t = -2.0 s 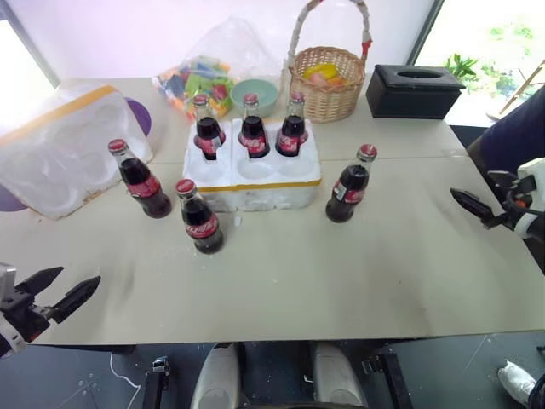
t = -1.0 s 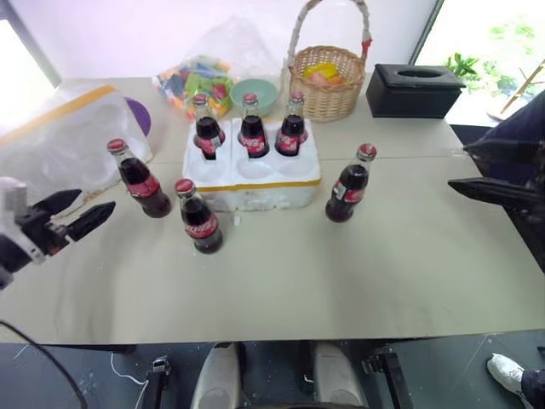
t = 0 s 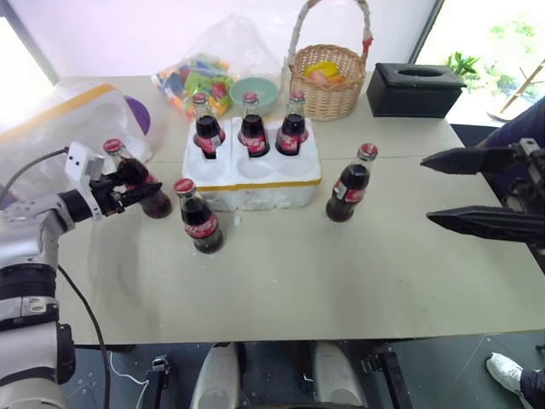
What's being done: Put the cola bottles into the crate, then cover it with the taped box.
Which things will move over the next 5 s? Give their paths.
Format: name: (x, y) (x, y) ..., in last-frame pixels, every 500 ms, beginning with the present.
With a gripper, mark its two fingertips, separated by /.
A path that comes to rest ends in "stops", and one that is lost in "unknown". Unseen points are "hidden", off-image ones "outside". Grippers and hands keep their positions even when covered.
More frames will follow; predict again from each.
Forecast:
glass cola bottle: (140, 181) (177, 149) (227, 107) (247, 131) (253, 153) (253, 153) (257, 153) (257, 153) (261, 153) (267, 153) (267, 153)
glass cola bottle: (200, 219) (200, 219) (200, 219) (200, 219) (200, 219) (200, 219) (200, 219) (205, 216) (170, 179) (163, 115) (200, 123)
white foam box with yellow tape: (68, 147) (69, 144) (71, 141) (71, 141) (67, 143) (67, 143) (67, 143) (67, 143) (73, 141) (81, 139) (81, 139)
left gripper: (136, 169)/(163, 183) (179, 141)/(200, 155) (232, 104)/(249, 119) (250, 126)/(268, 147) (243, 118)/(255, 145) (111, 180)/(123, 215) (178, 193)/(203, 222) (204, 200)/(231, 224) (173, 169)/(200, 185) (168, 107)/(194, 119) (202, 117)/(226, 132)
right gripper: (420, 163)/(426, 216) (422, 159)/(422, 208) (426, 156)/(417, 202) (432, 165)/(419, 210) (409, 165)/(399, 207) (393, 181)/(389, 225) (383, 180)/(380, 222) (384, 172)/(377, 210) (384, 167)/(376, 203) (382, 168)/(372, 202) (383, 173)/(371, 204)

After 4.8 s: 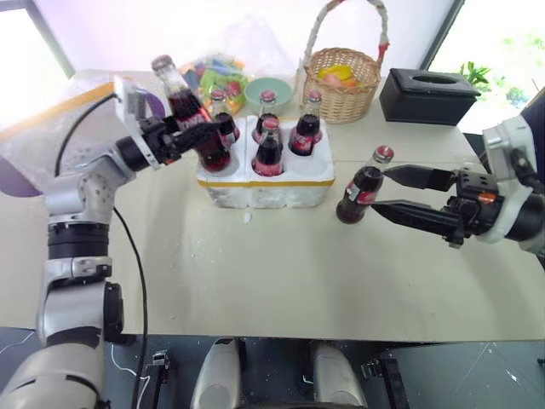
glass cola bottle: (267, 153) (267, 153) (267, 153) (267, 153) (261, 153) (255, 153) stops
glass cola bottle: (193, 118) (209, 130) (214, 143) (215, 154) (209, 154) (204, 154) stops
glass cola bottle: (360, 187) (360, 187) (360, 187) (360, 187) (366, 144) (371, 101) (345, 102) (296, 147) (292, 152) stops
white foam box with yellow tape: (81, 139) (81, 139) (81, 139) (81, 139) (75, 141) (68, 143) (65, 145) (65, 145) (65, 145) (66, 143) (72, 138)
left gripper: (196, 112)/(221, 124) (210, 123)/(233, 143) (192, 119)/(214, 142) (181, 118)/(193, 149) (193, 133)/(206, 166) (205, 149)/(220, 182) (214, 156)/(229, 190) (153, 153)/(173, 188) (60, 154)/(85, 187) outside (13, 166)/(34, 192)
right gripper: (382, 172)/(370, 204) (385, 174)/(372, 204) (388, 189)/(371, 216) (396, 201)/(372, 222) (383, 154)/(357, 173) (370, 107)/(342, 123) (338, 105)/(311, 122) (322, 140)/(298, 161) (359, 136)/(335, 159) (376, 145)/(350, 164) (380, 154)/(353, 170)

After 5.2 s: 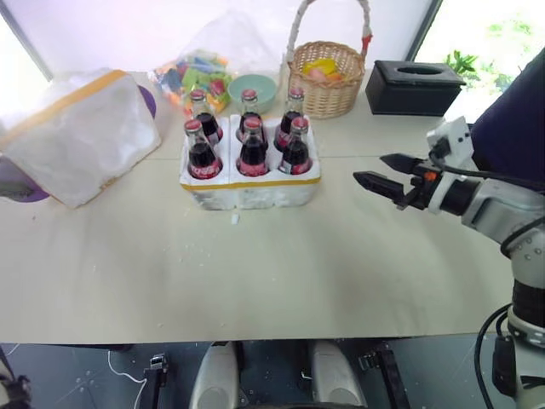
white foam box with yellow tape: (77, 135) (76, 135) (79, 133) (82, 128) (85, 124) (85, 124) (83, 124) (83, 68) (189, 43) (230, 79) (238, 73)
left gripper: (13, 166)/(34, 192) (0, 166)/(10, 191) (30, 172)/(47, 199) (38, 164)/(57, 183) (44, 159)/(66, 173) (45, 169)/(68, 180) (44, 165)/(54, 173) (56, 122)/(62, 130) (96, 89)/(102, 99) (127, 78)/(131, 86) (139, 97)/(144, 106)
right gripper: (379, 158)/(353, 174) (377, 164)/(351, 181) (376, 165)/(351, 181) (376, 166)/(351, 183) (376, 166)/(350, 187) (361, 176)/(343, 205) (364, 176)/(345, 203) (368, 176)/(347, 203) (360, 179)/(341, 203) (359, 176)/(340, 199) (363, 178)/(341, 201)

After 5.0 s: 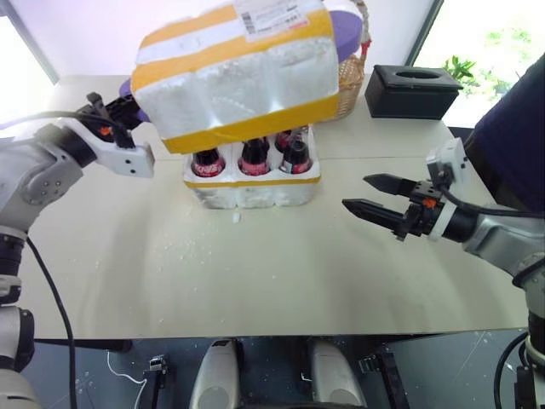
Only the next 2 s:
white foam box with yellow tape: (238, 73) (223, 84) (241, 81) (238, 97) (236, 107)
left gripper: (139, 97)/(144, 106) (120, 87)/(124, 96) (141, 84)/(146, 93) (142, 98)/(147, 108) (143, 109)/(147, 118)

